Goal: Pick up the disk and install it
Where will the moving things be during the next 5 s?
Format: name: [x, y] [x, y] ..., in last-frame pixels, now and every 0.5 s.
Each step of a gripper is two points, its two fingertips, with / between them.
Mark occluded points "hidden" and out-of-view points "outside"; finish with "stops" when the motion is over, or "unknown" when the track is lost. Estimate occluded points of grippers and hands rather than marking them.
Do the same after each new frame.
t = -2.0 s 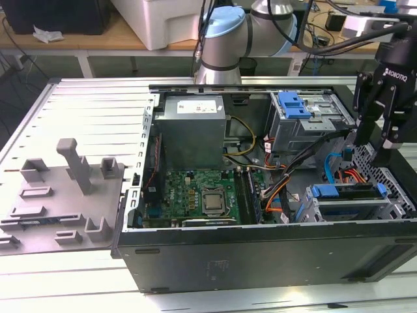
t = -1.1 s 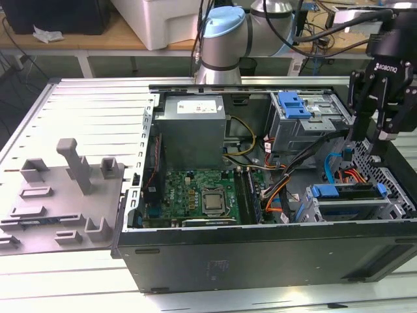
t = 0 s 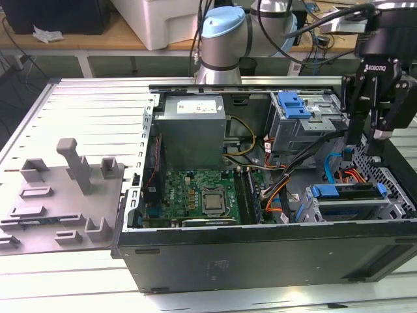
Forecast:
gripper: [353, 145]/[372, 155] [349, 146]/[365, 154] [348, 148]/[358, 152] [345, 145]/[354, 148] [344, 147]/[354, 151] [344, 149]/[353, 152] [344, 151]/[354, 154] [346, 154]/[355, 158] [345, 156]/[354, 160] stops

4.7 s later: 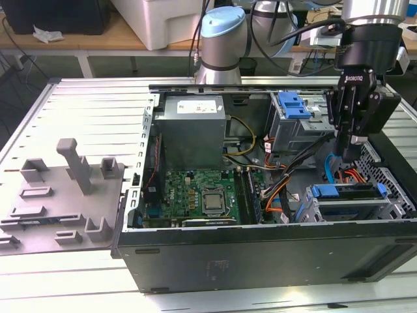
gripper: [343, 156]/[352, 160] [342, 156]/[351, 160] [343, 156]/[352, 161] [343, 157]/[352, 161] [345, 158]/[350, 161] [347, 160]/[349, 161] [347, 161]/[350, 162] [348, 163]/[351, 165] stops

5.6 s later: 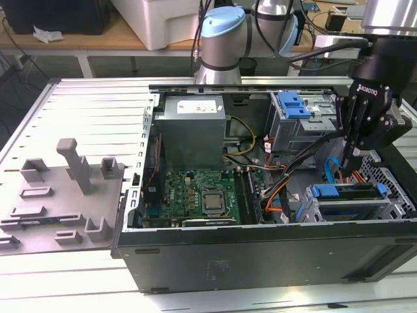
gripper: [349, 167]/[351, 169] [348, 167]/[350, 169] [348, 167]/[350, 169] [348, 167]/[350, 170] [348, 167]/[350, 170] [348, 167]/[350, 170] [350, 170]/[352, 173] [353, 172]/[355, 175] [355, 175]/[358, 178] stops

